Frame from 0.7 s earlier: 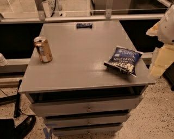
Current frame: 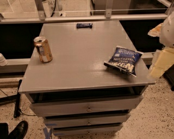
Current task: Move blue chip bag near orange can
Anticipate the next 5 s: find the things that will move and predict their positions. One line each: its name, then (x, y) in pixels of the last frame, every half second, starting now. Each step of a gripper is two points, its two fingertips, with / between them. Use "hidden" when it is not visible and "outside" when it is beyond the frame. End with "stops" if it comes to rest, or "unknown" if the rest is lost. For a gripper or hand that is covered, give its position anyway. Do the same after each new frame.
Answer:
blue chip bag: (124, 60) (124, 60) (124, 60) (123, 61) (122, 62) (118, 58) (111, 48) (89, 39) (72, 37) (62, 40) (61, 44)
robot gripper: (150, 78)/(148, 34) (136, 77)/(140, 37) (122, 76)/(132, 39) (115, 77)/(124, 48) (112, 74)/(119, 56) (110, 61)/(112, 53) (103, 45)/(105, 40) (84, 37)/(84, 32) (66, 37)/(67, 31) (56, 40)/(56, 35) (57, 44)/(56, 39)

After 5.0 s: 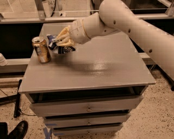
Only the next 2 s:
blue chip bag: (61, 44) (62, 48) (63, 53) stops
robot gripper: (57, 44)/(56, 39) (59, 51)/(56, 41) (60, 58)/(55, 42) (74, 66)/(63, 30) (94, 67)/(87, 27)

